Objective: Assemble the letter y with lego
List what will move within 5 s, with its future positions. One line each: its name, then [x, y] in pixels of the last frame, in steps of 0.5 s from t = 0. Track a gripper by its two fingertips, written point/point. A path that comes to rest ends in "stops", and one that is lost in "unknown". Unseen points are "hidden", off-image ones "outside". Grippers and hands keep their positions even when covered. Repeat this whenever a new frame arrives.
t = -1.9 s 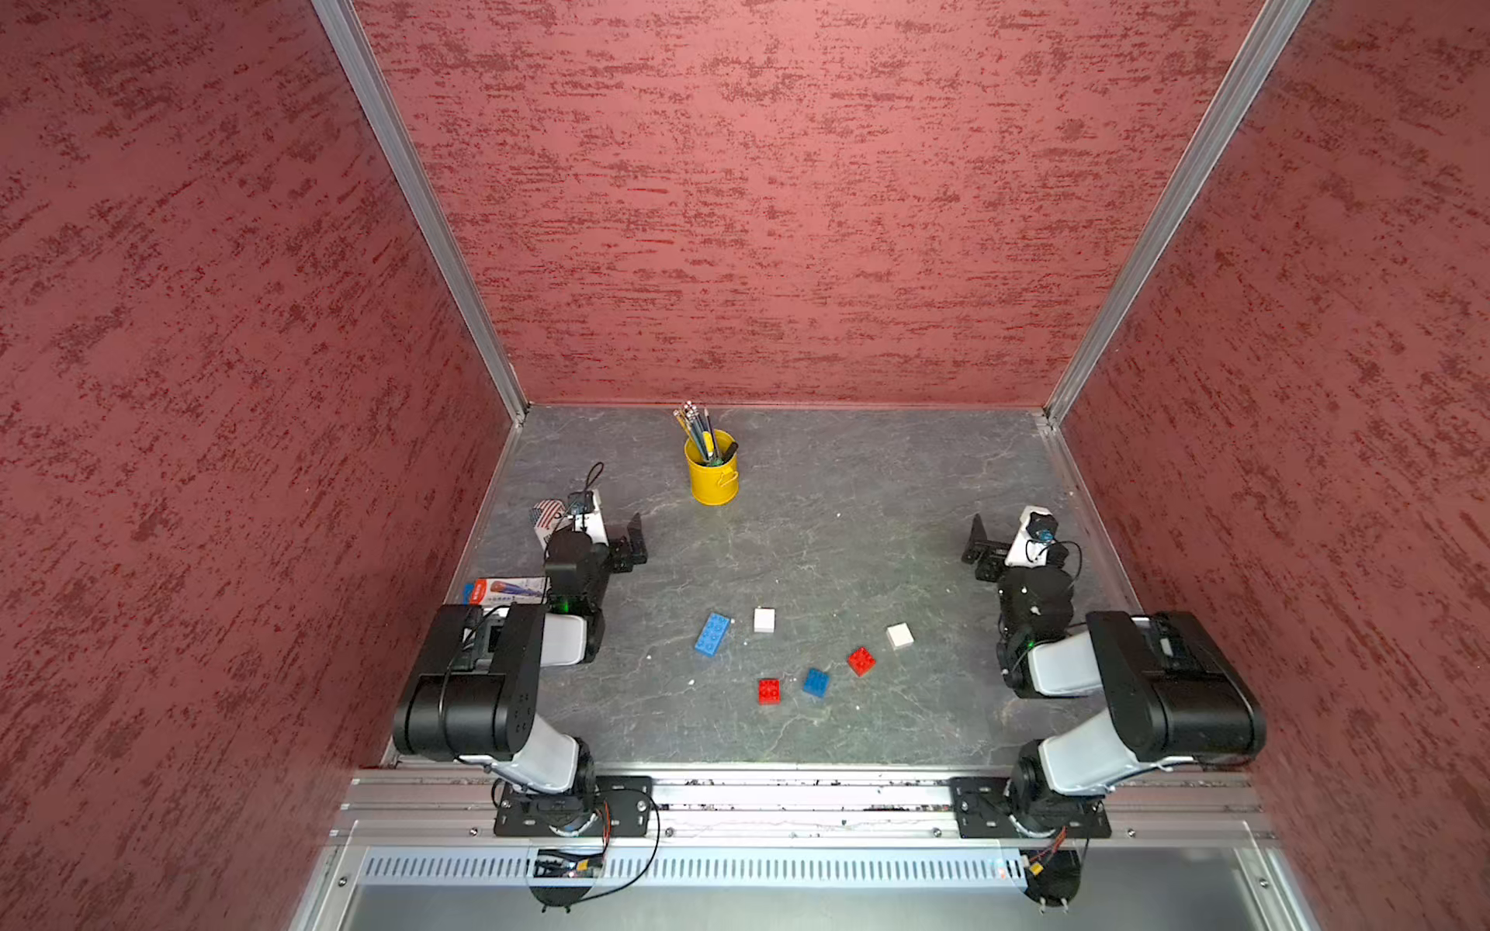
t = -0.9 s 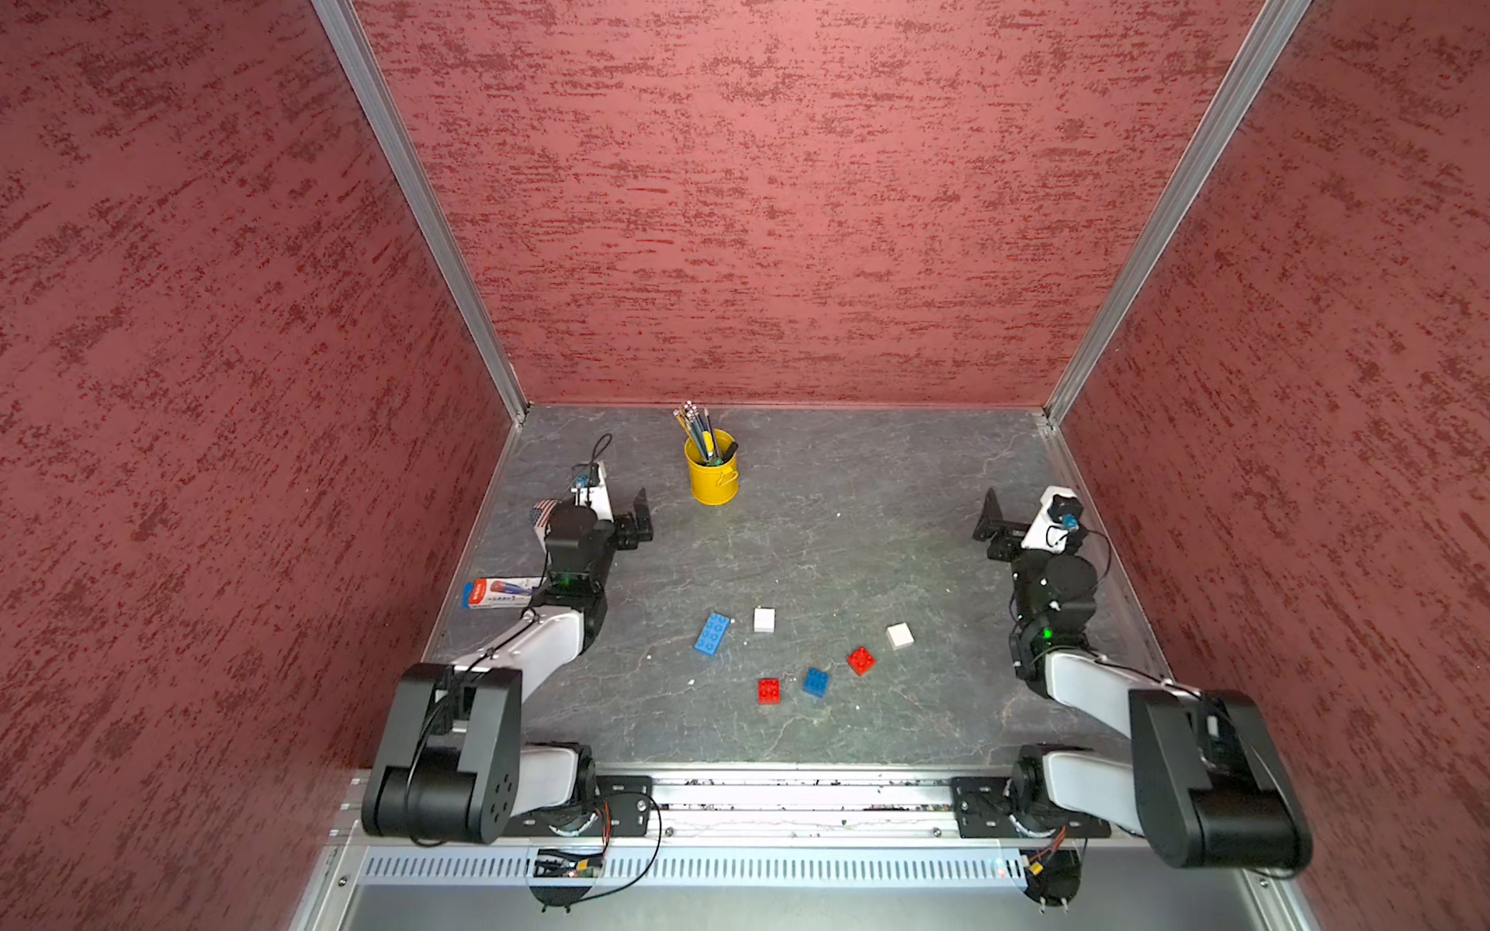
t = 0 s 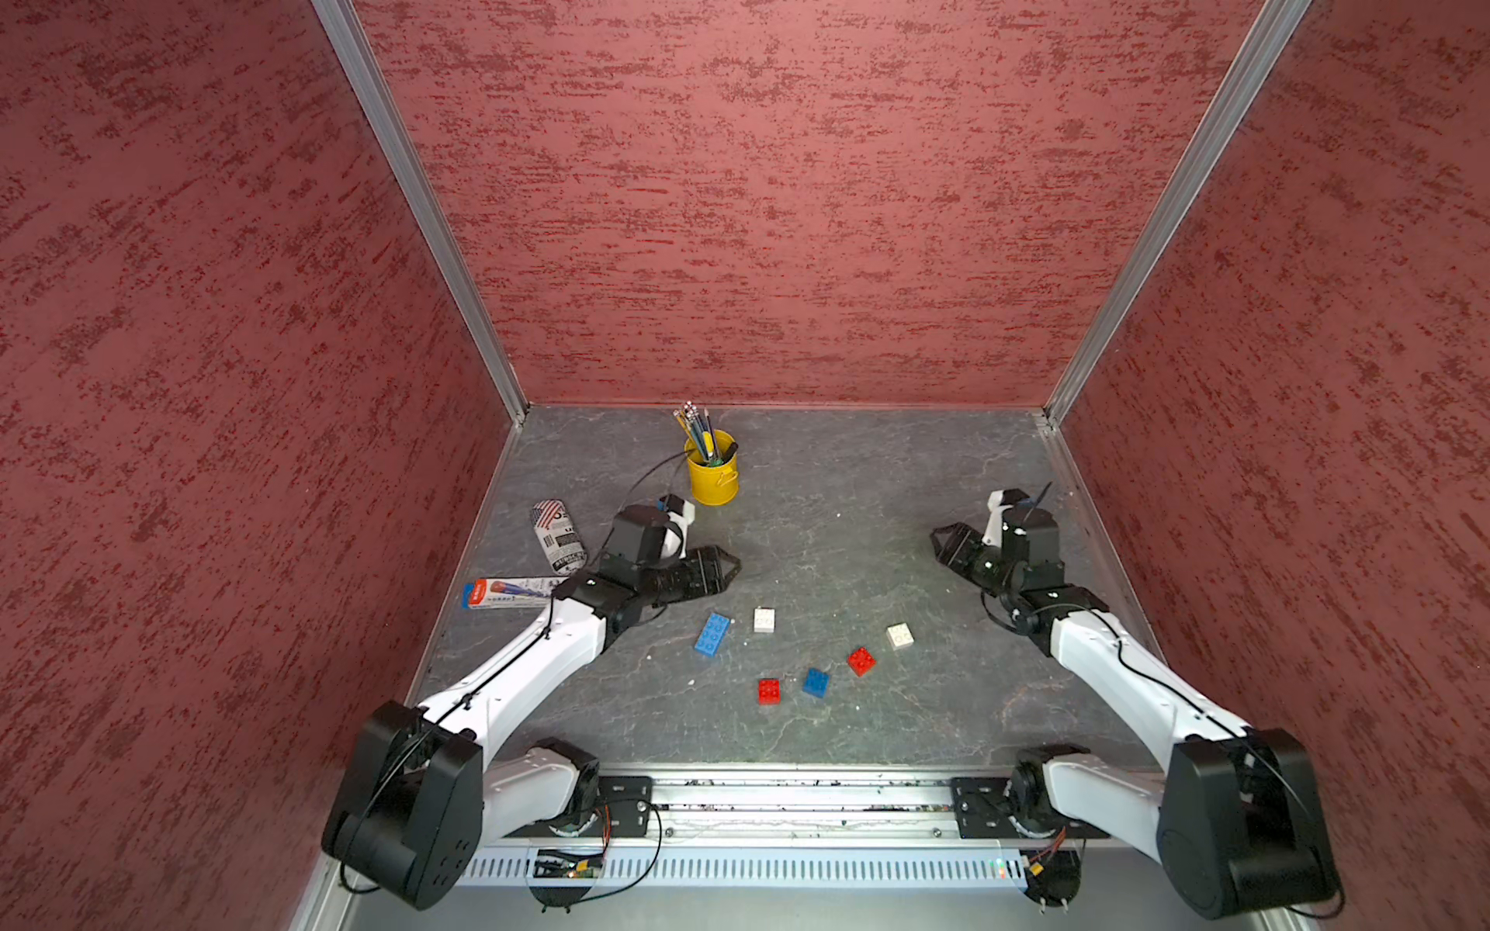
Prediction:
small white lego brick: [764, 619] hidden hidden hidden hidden [791, 591] stops
robot's left gripper: [708, 571]/[739, 564] [745, 624]/[780, 621] [756, 626]/[779, 624] [784, 599]/[801, 598] [773, 597]/[805, 595] [733, 602]/[765, 596] [733, 611]/[764, 606] [742, 604]/[772, 600] [760, 601]/[788, 599] [741, 613]/[770, 609] [700, 620]/[729, 611]
robot's right gripper: [932, 532]/[954, 546] [901, 589]/[925, 601] [905, 600]/[931, 612] [906, 607]/[932, 618] [885, 621]/[912, 626] [845, 656]/[874, 652] [840, 664]/[859, 659] [844, 656]/[860, 651] [846, 641]/[862, 638] [818, 600]/[835, 596] [810, 590]/[825, 585]

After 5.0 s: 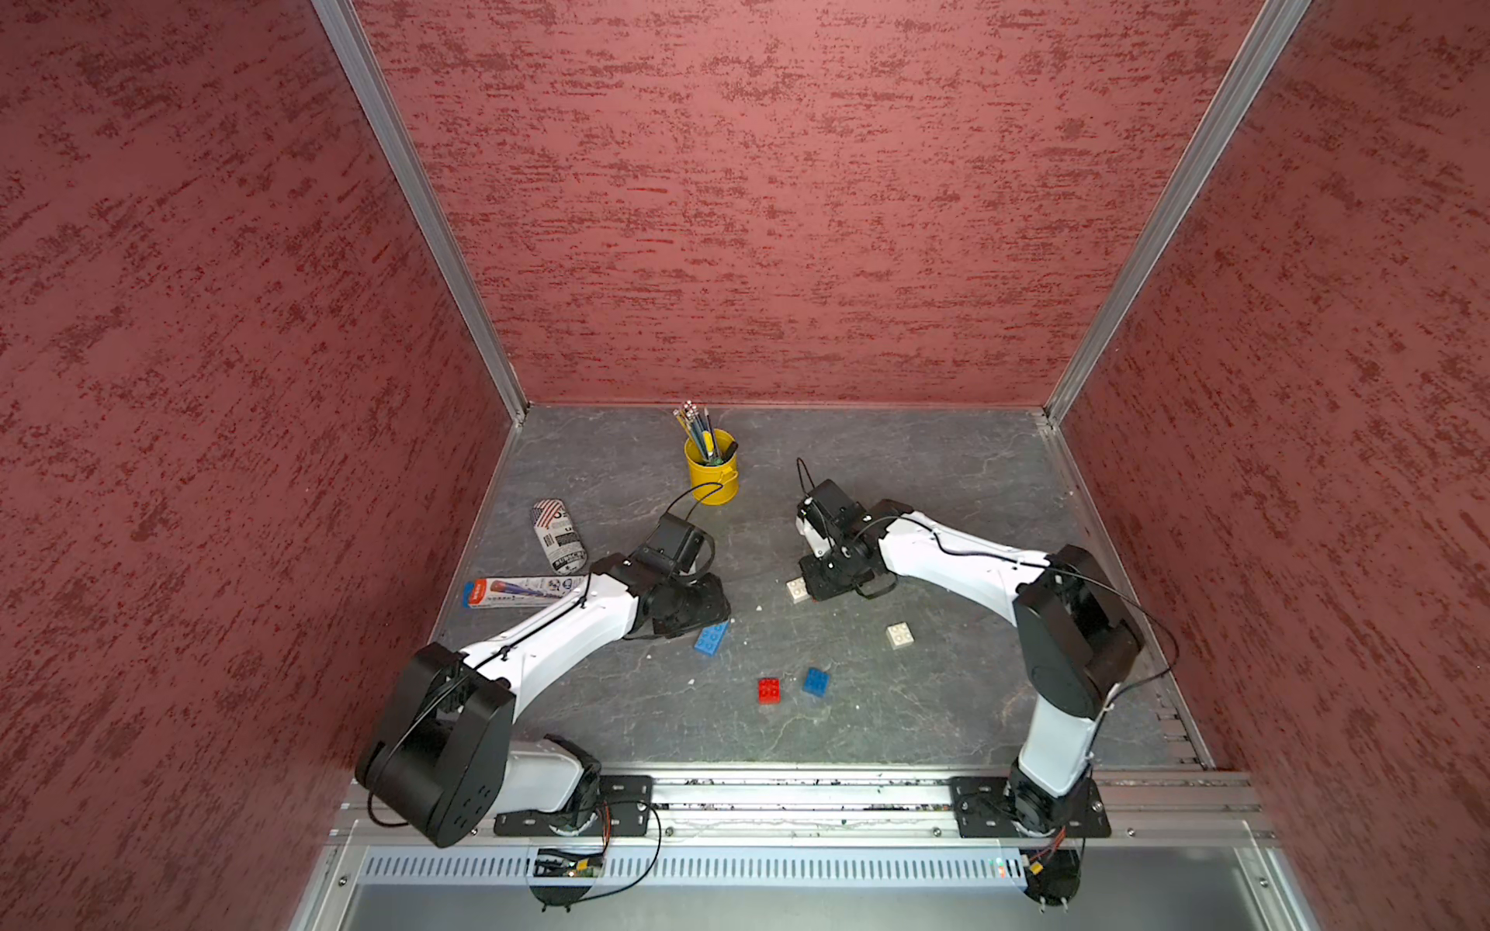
small white lego brick: [798, 591] [798, 591] hidden hidden hidden hidden hidden [834, 577] stops
small red lego brick: hidden hidden hidden [805, 596] [805, 598] [816, 594] [835, 586] stops
long light blue lego brick: [712, 633] [712, 633] [712, 633] [712, 633] [712, 635] [712, 635] [712, 635] [716, 634] [725, 635] [729, 638] [752, 635]
robot's left gripper: [700, 620]/[729, 611] [700, 622]/[729, 612] [701, 622]/[729, 611] [700, 624]/[729, 613] [698, 630]/[726, 620] [697, 627]/[728, 616] [695, 625]/[727, 614] [709, 620]/[741, 612] [732, 614]/[766, 609] [703, 639]/[740, 630] [734, 632]/[769, 625]
robot's right gripper: [810, 590]/[825, 585] [803, 591]/[818, 586] [795, 593]/[810, 588] [796, 594]/[811, 589] [795, 596]/[811, 590] [798, 590]/[814, 585] [831, 580]/[847, 576] [828, 569]/[857, 563] [842, 582]/[872, 578] [842, 578]/[872, 575] [852, 592]/[883, 590]

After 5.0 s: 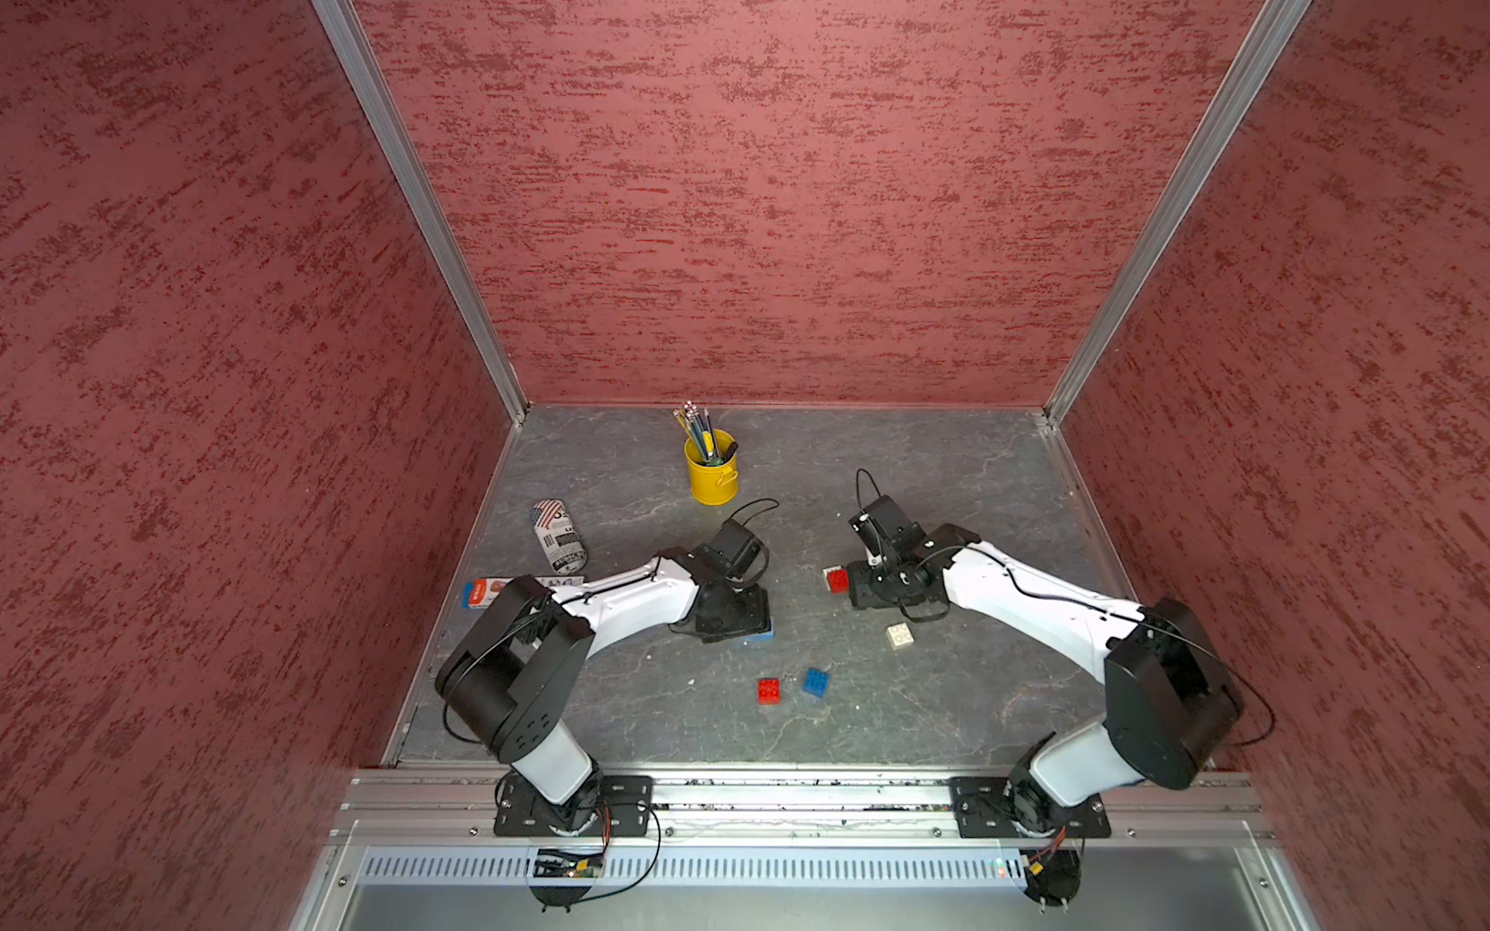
long light blue lego brick: [752, 635] [767, 630] [774, 624] stops
robot's left gripper: [734, 632]/[769, 625] [755, 623]/[790, 618] [745, 617]/[781, 611] [731, 620]/[767, 613] [722, 623]/[757, 616] [709, 627]/[743, 618] [720, 629]/[751, 622] [737, 630]/[768, 626] [714, 625]/[745, 618] stops
robot's right gripper: [852, 592]/[883, 590] [888, 617]/[921, 619] [888, 637]/[912, 638] [887, 637]/[909, 637] [887, 632]/[905, 632] [858, 610]/[874, 611] [830, 606]/[846, 606] [812, 608]/[828, 609] [800, 610]/[816, 607] stops

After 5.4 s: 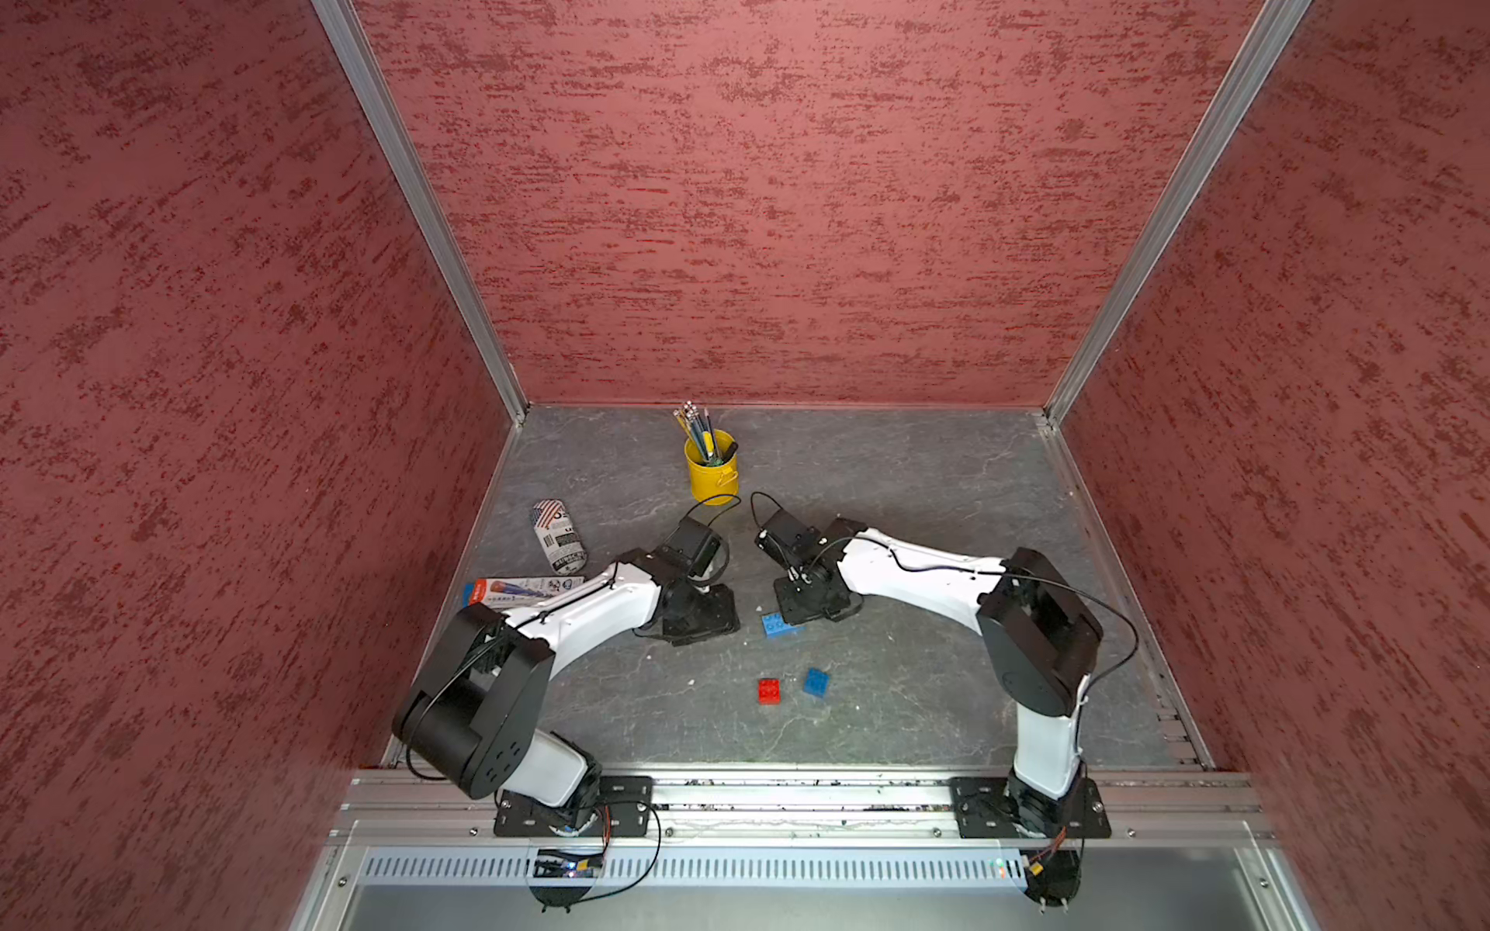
small red lego brick: [768, 691] [768, 691] [768, 691] [769, 690] [771, 689] hidden hidden hidden [764, 624] stops
robot's left gripper: [706, 634]/[738, 626] [716, 640]/[749, 634] [742, 679]/[776, 676] [756, 697]/[783, 695] [760, 693]/[785, 691] [758, 684]/[776, 683] [729, 636]/[747, 631] [745, 625]/[761, 619] [754, 623]/[771, 618] stops
robot's right gripper: [793, 615]/[810, 610] [793, 609]/[822, 604] [821, 664]/[844, 660] [823, 672]/[845, 666] [826, 673]/[848, 666] [826, 671]/[849, 664] [816, 663]/[837, 656] [812, 662]/[834, 655] [813, 660]/[834, 653] [819, 664]/[840, 656] [825, 660]/[846, 653]

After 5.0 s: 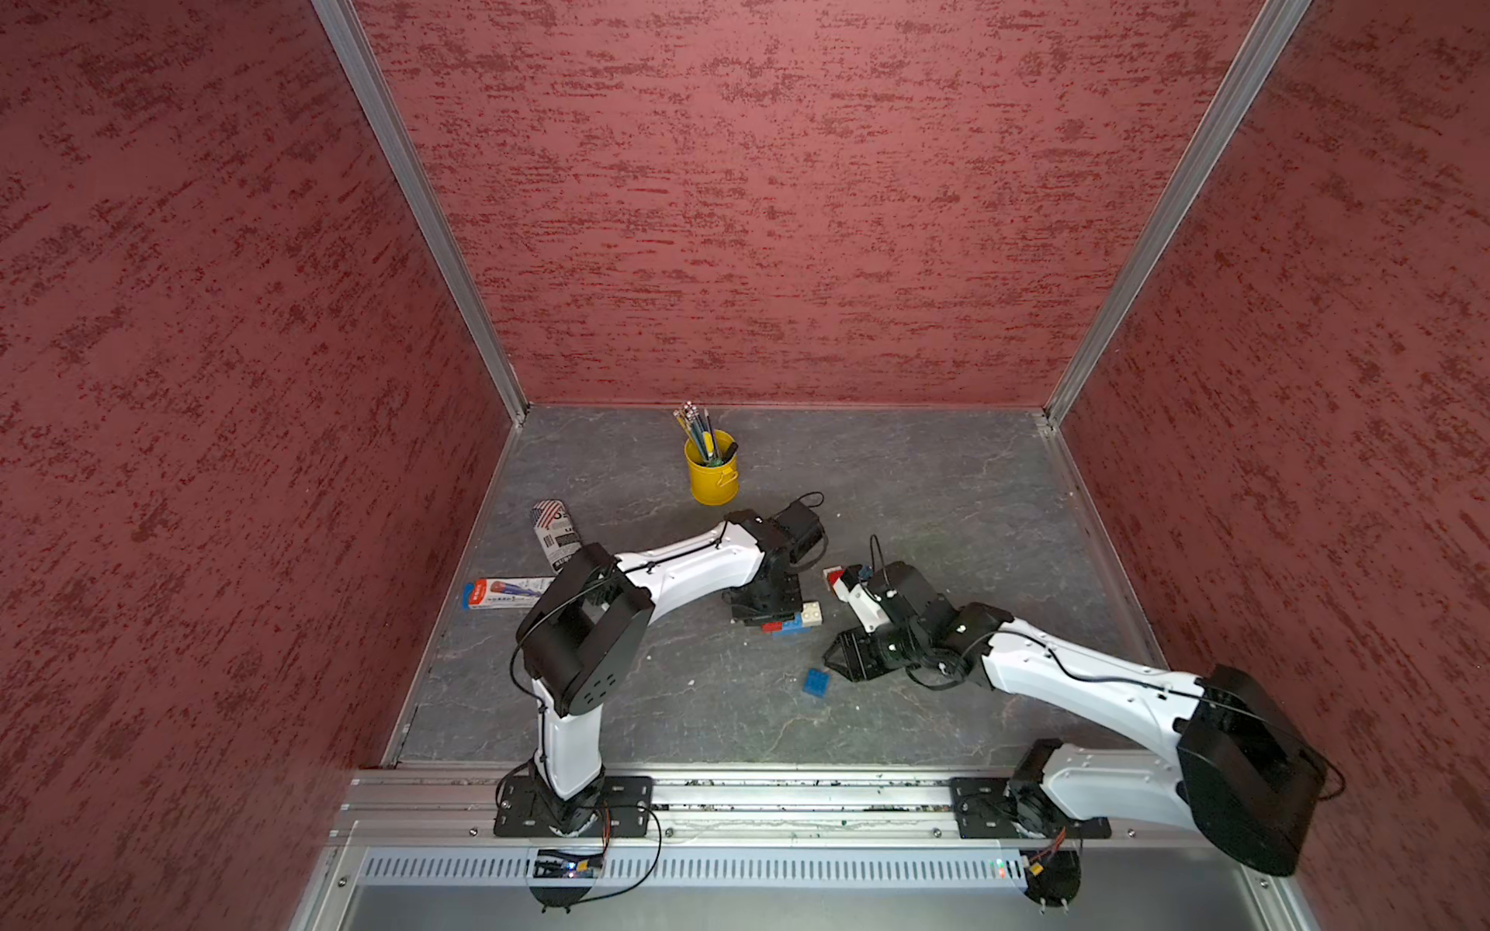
long light blue lego brick: [791, 621] [791, 611] [790, 601] [789, 591] [789, 591] hidden hidden [789, 591] stops
small red lego brick: [771, 624] [771, 611] [771, 599] [771, 587] [771, 587] hidden hidden [771, 587] stops
small dark blue lego brick: [815, 682] [815, 682] [815, 682] [815, 682] [815, 682] [815, 682] [815, 682] [754, 640] [741, 635] stops
robot's left gripper: [764, 622]/[780, 620] [764, 620]/[782, 618] [764, 593]/[781, 593] [760, 578]/[788, 579] [763, 594]/[796, 593] [799, 672]/[833, 677] [809, 685]/[826, 688] [748, 644]/[765, 645] [723, 632]/[748, 636] [717, 626]/[752, 630] [683, 665]/[719, 659]
robot's right gripper: [825, 660]/[846, 653] [830, 655]/[853, 648] [835, 643]/[859, 637] [836, 636]/[860, 631] [839, 647]/[865, 644] [871, 617]/[896, 623] [882, 616]/[908, 623] [874, 617]/[898, 624] [855, 590]/[879, 594] [825, 556]/[851, 559] [779, 561]/[805, 561]

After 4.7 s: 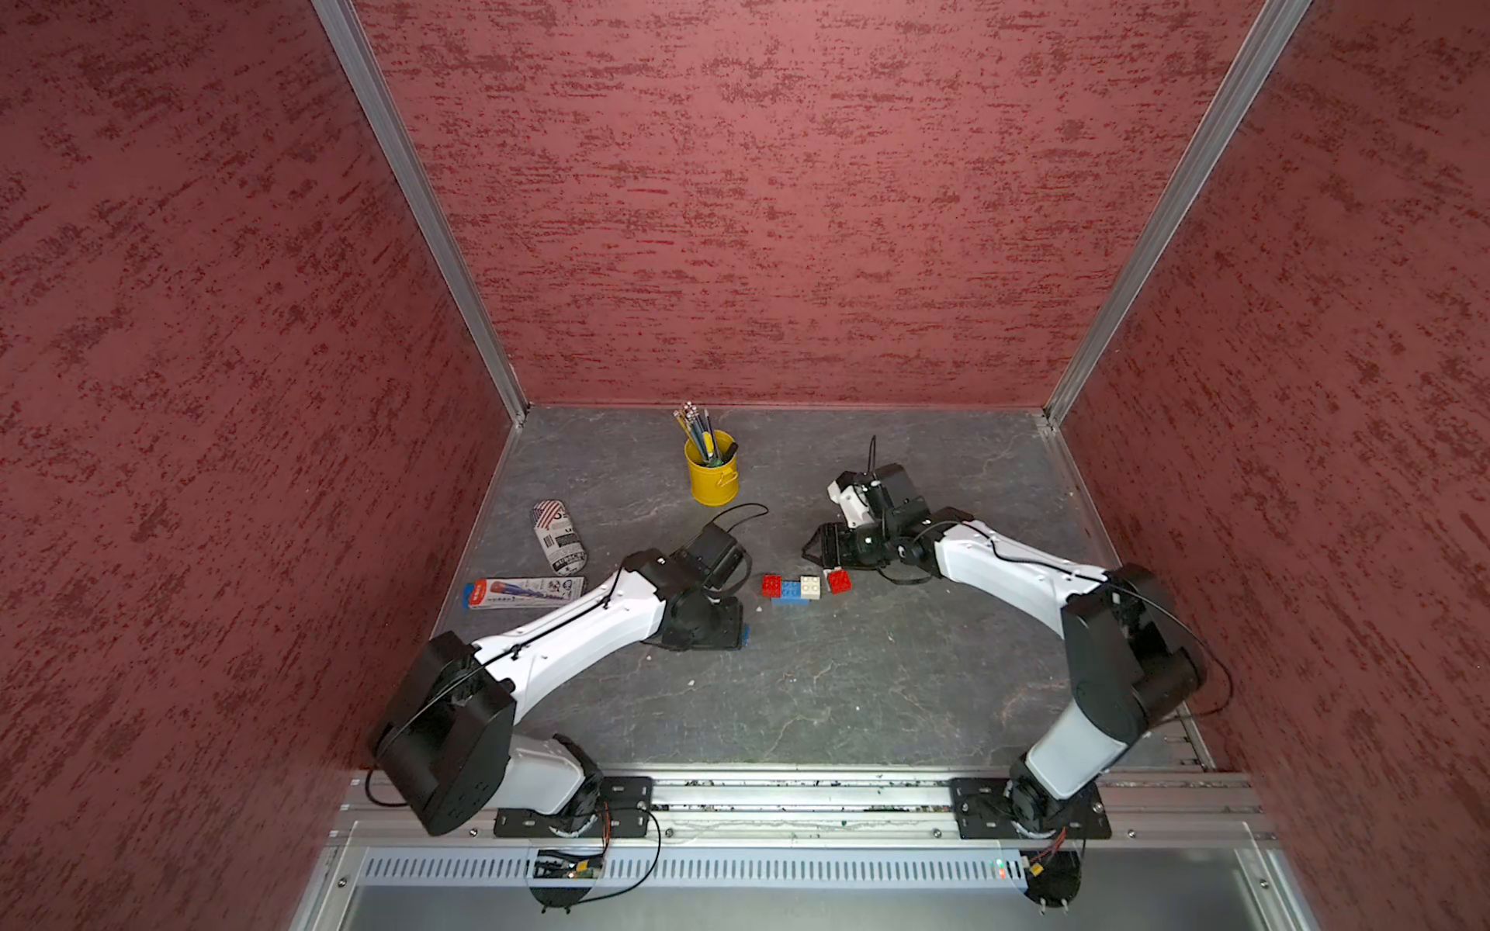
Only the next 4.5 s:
small white lego brick: [810, 587] [808, 594] [798, 610] [803, 605] [801, 612] [798, 614] hidden [794, 614] stops
robot's left gripper: [702, 638]/[738, 638] [681, 666]/[717, 659] stops
robot's right gripper: [803, 553]/[828, 554] [773, 576]/[799, 576] [762, 595]/[788, 592] [768, 591]/[795, 585] [763, 607]/[790, 596] [768, 610]/[793, 595] [770, 618]/[791, 603] [769, 609]/[786, 597] stops

